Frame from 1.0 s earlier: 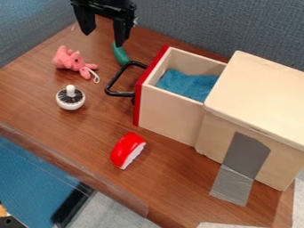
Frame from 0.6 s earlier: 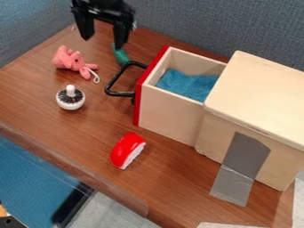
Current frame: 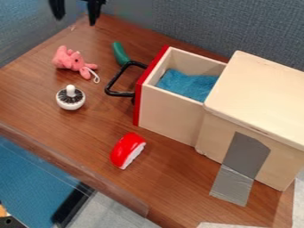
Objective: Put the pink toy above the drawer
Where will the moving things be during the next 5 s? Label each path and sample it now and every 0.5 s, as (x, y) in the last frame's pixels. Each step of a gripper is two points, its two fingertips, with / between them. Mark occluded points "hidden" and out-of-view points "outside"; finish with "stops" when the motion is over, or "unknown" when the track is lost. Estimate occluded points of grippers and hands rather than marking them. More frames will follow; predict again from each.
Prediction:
pink plush toy: (73, 61) (73, 61) (73, 62) (71, 61) (69, 61) (69, 61) (69, 61) (67, 61) (70, 60) (94, 18) (163, 16)
black robot gripper: (59, 19)/(92, 25) (52, 41)/(84, 47) (53, 59)/(83, 65) (63, 54)/(80, 57) (69, 47)/(78, 49) (67, 42)/(78, 44) (59, 52)/(83, 57) (59, 58)/(81, 64) (65, 59)/(80, 61) (88, 16)/(106, 18) (157, 13)/(178, 15)

